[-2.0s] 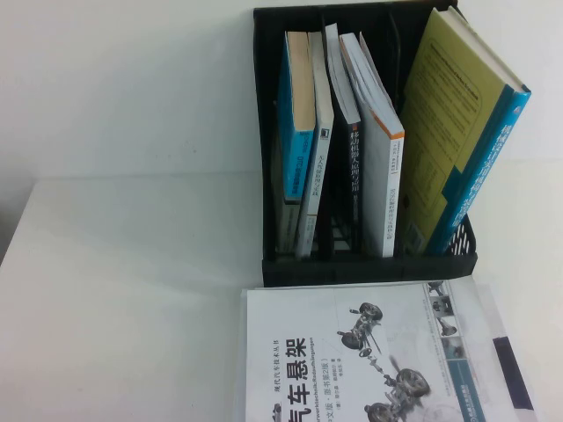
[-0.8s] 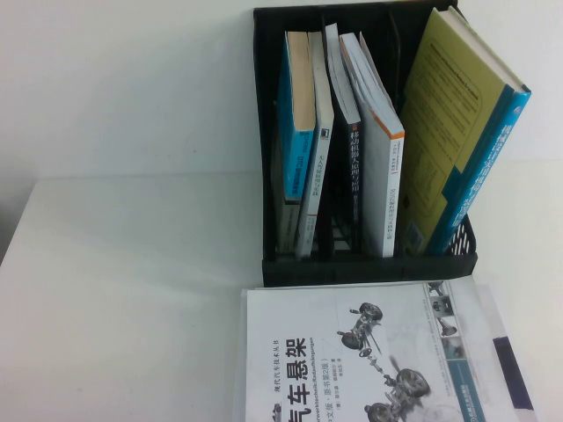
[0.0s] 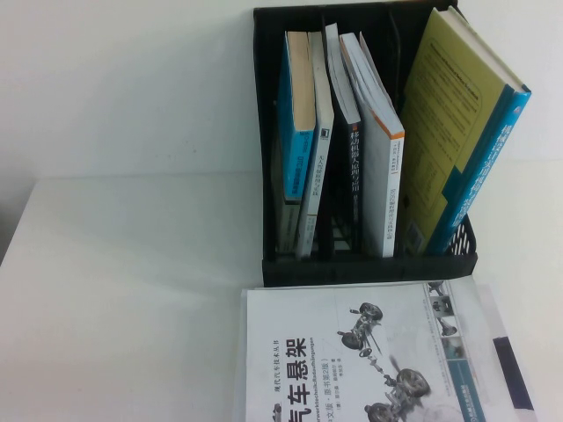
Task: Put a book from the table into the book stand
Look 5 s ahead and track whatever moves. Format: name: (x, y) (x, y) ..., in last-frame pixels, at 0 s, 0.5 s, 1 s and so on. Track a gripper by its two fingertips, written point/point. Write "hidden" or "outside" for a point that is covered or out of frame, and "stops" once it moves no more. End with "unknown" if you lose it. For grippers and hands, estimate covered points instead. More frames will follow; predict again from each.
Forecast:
white car suspension book: (369, 367) (369, 367) (369, 367) (369, 367) (369, 367) (369, 367) (369, 367) (357, 367) (336, 367) (316, 367) (311, 367)
robot's left gripper: outside outside outside outside (25, 336)/(25, 336) (170, 359)/(170, 359) (146, 325)/(146, 325) (154, 338)/(154, 338) (154, 374)/(163, 362) (177, 369)/(189, 336) (217, 362)/(229, 332)
robot's right gripper: outside outside outside outside outside (533, 338)/(533, 338) (515, 345)/(515, 345) (463, 360)/(463, 360) (438, 359)/(438, 359) (436, 360)/(436, 360) (432, 357)/(432, 357)

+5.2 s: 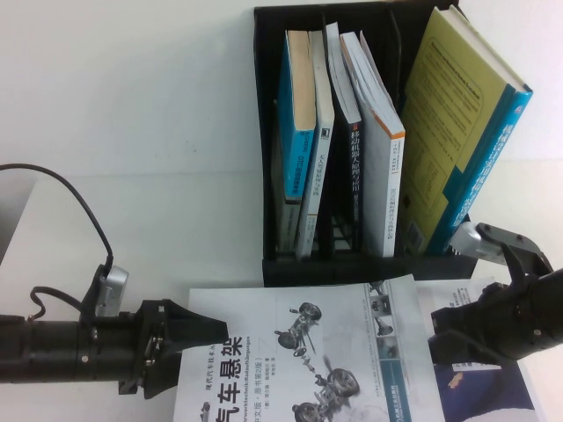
white car suspension book: (309, 367) (308, 366) (281, 322) (258, 207) (249, 83) (285, 59) (387, 56) (413, 30) (408, 24) (399, 33) (401, 50)
white book with orange stripe: (376, 149) (376, 149) (376, 149) (376, 149) (376, 149) (386, 152) (400, 158) (399, 157) (392, 154) (385, 152) (378, 150)
robot's left gripper: (216, 362)/(229, 332) (221, 357)/(224, 352) (209, 316)/(213, 313) (176, 187)/(180, 183) outside outside outside outside outside outside outside
robot's right gripper: (428, 355)/(428, 355) (428, 350)/(428, 350) (440, 297)/(440, 297) (456, 259)/(456, 259) (466, 267)/(466, 267) (537, 302)/(537, 302) outside (538, 284)/(538, 284) (505, 242)/(505, 242) (503, 205)/(503, 205) (506, 198)/(506, 198)

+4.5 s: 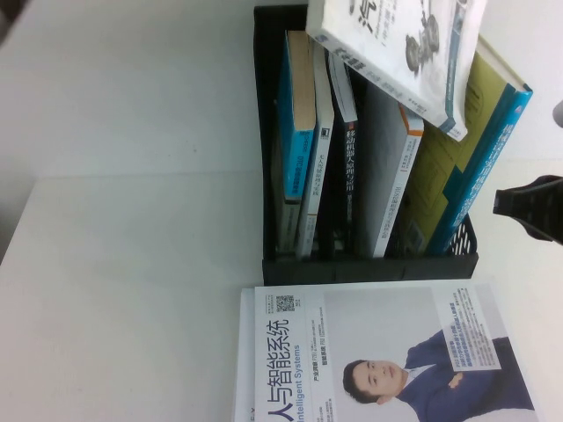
white car suspension book: (399, 33) (401, 50) (402, 66) (400, 81) (394, 95) (459, 128) (458, 128) (457, 128) (453, 127) (447, 125) (429, 122)
white book with orange stripe: (385, 152) (378, 150) (371, 148) (365, 148) (362, 148) (368, 147) stops
robot's left gripper: outside outside outside outside (380, 11)/(393, 6) outside outside outside outside outside outside
robot's right gripper: (503, 205)/(503, 205) (506, 198)/(506, 198) (508, 179)/(509, 180) (505, 186)/(505, 186) (500, 198)/(500, 198) (501, 194)/(501, 194) (533, 161)/(533, 161) (459, 172)/(459, 172) (455, 89)/(455, 89) (496, 184)/(496, 184) (460, 144)/(460, 144)

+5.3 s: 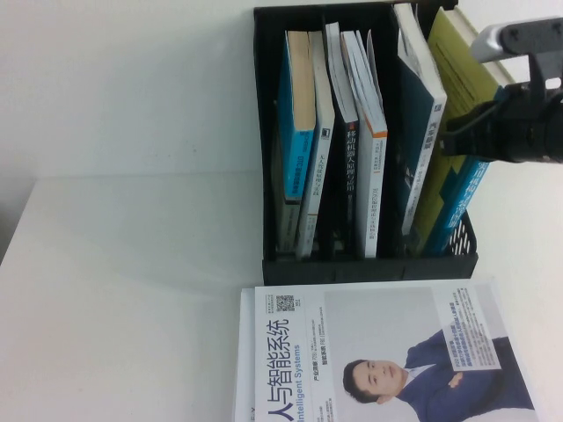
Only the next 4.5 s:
white car suspension book: (419, 120) (437, 120) stops
robot's left gripper: outside outside (40, 284)/(40, 285) (97, 304)/(97, 305) (83, 301)/(83, 302) outside outside outside stops
robot's right gripper: (451, 132)/(451, 132) (540, 132)/(540, 132) outside outside outside outside outside outside outside outside

